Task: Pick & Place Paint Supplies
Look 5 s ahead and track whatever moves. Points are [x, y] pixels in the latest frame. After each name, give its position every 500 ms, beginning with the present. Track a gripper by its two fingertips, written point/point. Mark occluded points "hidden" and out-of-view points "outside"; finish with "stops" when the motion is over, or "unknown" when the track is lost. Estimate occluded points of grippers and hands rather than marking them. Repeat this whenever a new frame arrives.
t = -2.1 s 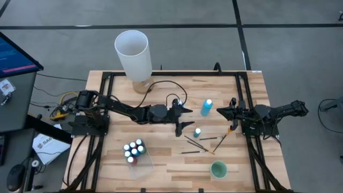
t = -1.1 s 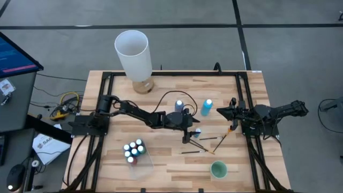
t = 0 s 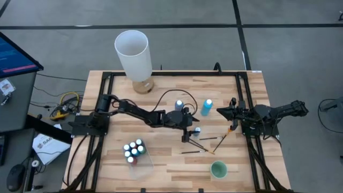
small teal paint bottle: [197, 132] [197, 132] [197, 132] [197, 132] [197, 132] [193, 134] [162, 145] [145, 155] [138, 160] stops
robot's left gripper: [200, 122]/[200, 132] [199, 125]/[199, 136] [199, 125]/[198, 135] [199, 127]/[198, 135] [199, 129]/[198, 133] [197, 130]/[197, 133] [164, 139]/[163, 143] [137, 156]/[134, 159] [140, 158]/[137, 161] stops

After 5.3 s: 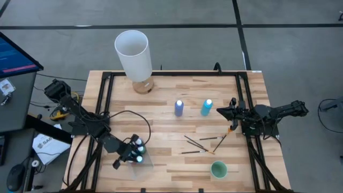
periwinkle paint bottle: [179, 108] [179, 108] [179, 108] [179, 108] [179, 108] [179, 108] [179, 108] [179, 108] [179, 109] [179, 112] [164, 133]
robot's left gripper: [141, 158]/[139, 161] [141, 157]/[138, 162] [143, 151]/[140, 157] [147, 125]/[146, 132] [165, 103]/[166, 112] [181, 94]/[183, 105] [180, 96]/[183, 106] [179, 99]/[181, 108] [180, 102]/[181, 106] [181, 104]/[181, 107] [165, 126]/[165, 130]

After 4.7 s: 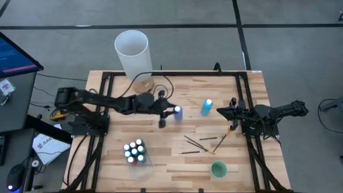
periwinkle paint bottle: [178, 114] [154, 146] [144, 163] [144, 165] [146, 163] [147, 163] [147, 164] [148, 164] [144, 165] stops
robot's left gripper: [179, 108]/[179, 111] [155, 140]/[153, 143] [142, 163]/[140, 166] [146, 162]/[144, 166] [147, 161]/[146, 165] [148, 161]/[146, 165] [147, 160]/[145, 164] [148, 159]/[145, 165] [150, 152]/[147, 161] [162, 115]/[162, 126] [182, 98]/[183, 109]

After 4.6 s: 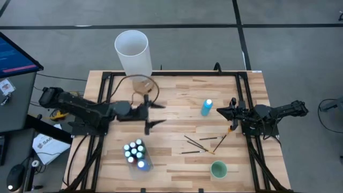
sky blue paint bottle: [206, 108] [206, 108] [206, 108] [206, 108] [206, 108] [206, 108] [206, 108] [206, 108] [206, 108] [206, 108] [196, 108]
robot's left gripper: [165, 109]/[166, 120] [187, 96]/[188, 107] [200, 91]/[202, 101] [207, 90]/[209, 100] [211, 92]/[212, 102] [209, 94]/[211, 103] [210, 95]/[211, 105] [210, 97]/[211, 107] [210, 100]/[211, 106] [211, 102]/[211, 104] [200, 102]/[200, 105]

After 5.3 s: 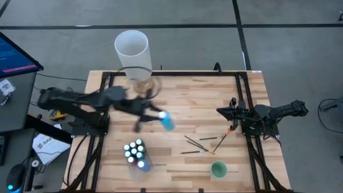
sky blue paint bottle: [167, 121] [124, 149] [125, 167] [129, 169] [132, 168] stops
robot's left gripper: [168, 112]/[167, 116] [119, 138]/[116, 142] [122, 162]/[119, 165] [131, 169]/[128, 172] [134, 169]/[131, 172] [134, 169]/[131, 172] [134, 166]/[132, 170] [135, 166]/[132, 170] [137, 166]/[134, 170] [139, 163]/[135, 169] [123, 144]/[118, 152]

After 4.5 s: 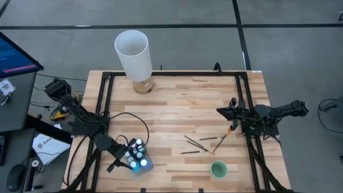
robot's left gripper: [139, 163]/[135, 169] [123, 144]/[118, 152] [104, 133]/[104, 134] [114, 142]/[114, 142] [117, 145]/[117, 145] [120, 141]/[120, 141] stops
robot's right gripper: [216, 110]/[216, 109] [216, 110]/[216, 109] [216, 110]/[216, 109] [216, 110]/[216, 109] [216, 110]/[216, 109] [216, 110]/[216, 109] [221, 103]/[221, 103] [227, 94]/[227, 92] [221, 99]/[225, 97] [228, 122]/[236, 123] [225, 131]/[234, 132]

